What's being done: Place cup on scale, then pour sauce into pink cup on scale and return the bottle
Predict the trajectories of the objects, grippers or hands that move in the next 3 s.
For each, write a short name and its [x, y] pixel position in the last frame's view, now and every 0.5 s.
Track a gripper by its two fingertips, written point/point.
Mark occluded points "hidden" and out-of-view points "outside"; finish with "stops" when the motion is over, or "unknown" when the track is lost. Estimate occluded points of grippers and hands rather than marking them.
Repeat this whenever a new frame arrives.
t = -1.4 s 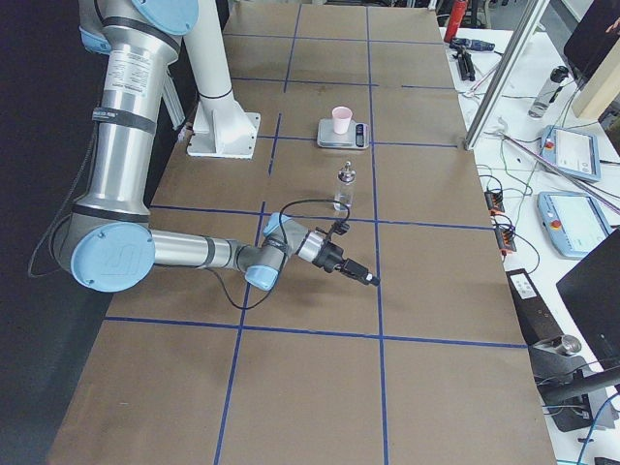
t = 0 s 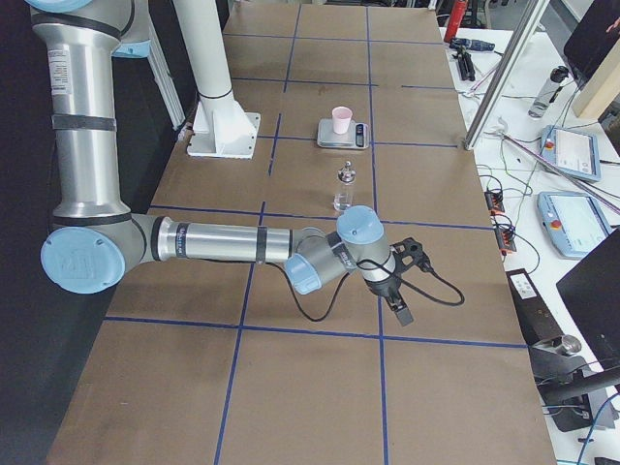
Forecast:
robot gripper: [405, 325]/[409, 320] [369, 338]/[372, 331] [337, 350]/[338, 341] [335, 348]/[335, 339] stops

